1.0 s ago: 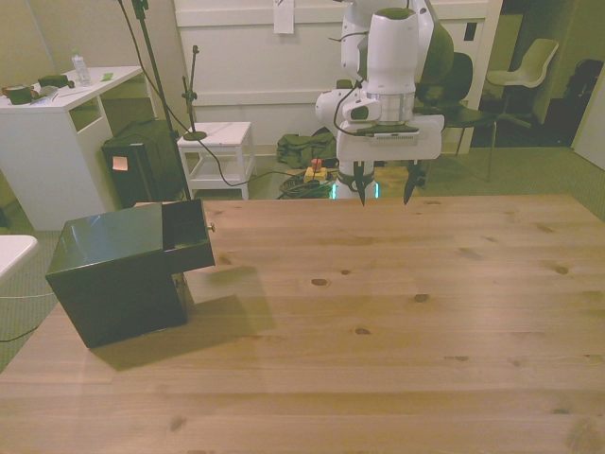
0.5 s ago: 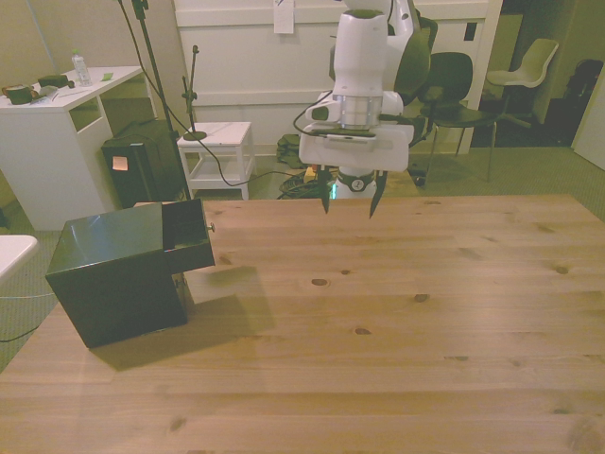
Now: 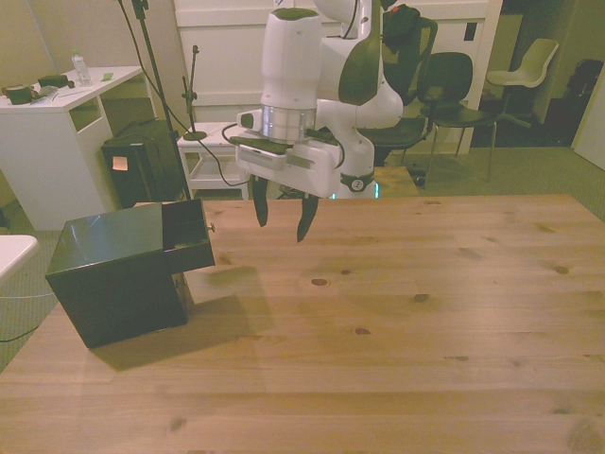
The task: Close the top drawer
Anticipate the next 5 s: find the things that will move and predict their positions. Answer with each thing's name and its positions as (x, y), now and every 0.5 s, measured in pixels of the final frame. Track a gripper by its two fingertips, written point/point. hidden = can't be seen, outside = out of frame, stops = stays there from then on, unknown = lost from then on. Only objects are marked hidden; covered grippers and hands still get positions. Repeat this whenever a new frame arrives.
black top drawer: (164, 240) (164, 240) (164, 240) (164, 240) (162, 239) (154, 240) (146, 242) (136, 244) (127, 245) (123, 246) (121, 247)
gripper: (269, 224)/(304, 237) (233, 216)/(259, 234) (235, 223)/(252, 237) (229, 220)/(234, 225) (212, 214)/(212, 215) (205, 216)/(205, 216) (193, 216)/(193, 216) (183, 215)/(183, 215) (173, 217)/(173, 217) (168, 217)/(168, 217) (168, 217)/(168, 217)

